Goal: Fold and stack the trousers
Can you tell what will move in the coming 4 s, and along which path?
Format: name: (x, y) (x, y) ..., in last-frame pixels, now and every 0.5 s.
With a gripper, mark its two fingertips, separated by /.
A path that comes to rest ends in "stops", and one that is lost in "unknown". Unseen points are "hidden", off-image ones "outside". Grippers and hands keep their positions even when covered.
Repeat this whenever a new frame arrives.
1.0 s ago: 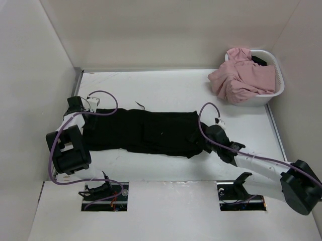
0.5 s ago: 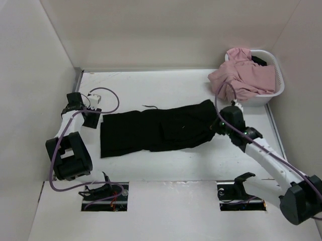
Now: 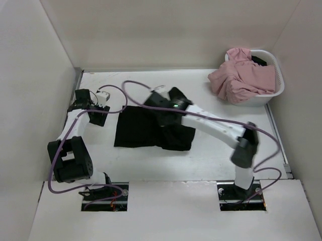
black trousers: (155, 124) (145, 123) (140, 124) (140, 124) (145, 124) (165, 124) (170, 124) stops
robot's left gripper: (95, 119)/(104, 123) (100, 126)/(107, 128) (93, 120)/(101, 121) (118, 123)/(126, 128) (119, 136)/(126, 142) (123, 120)/(131, 126) (107, 119)/(117, 123) (83, 120)/(97, 119) (84, 122)/(98, 122)
robot's right gripper: (165, 120)/(166, 119) (135, 121)/(137, 120) (127, 132)/(144, 125) (158, 133)/(172, 139) (165, 141)/(165, 141) (192, 135)/(193, 136) (208, 120)/(222, 124) (236, 126)/(254, 135) (236, 125)/(254, 133)

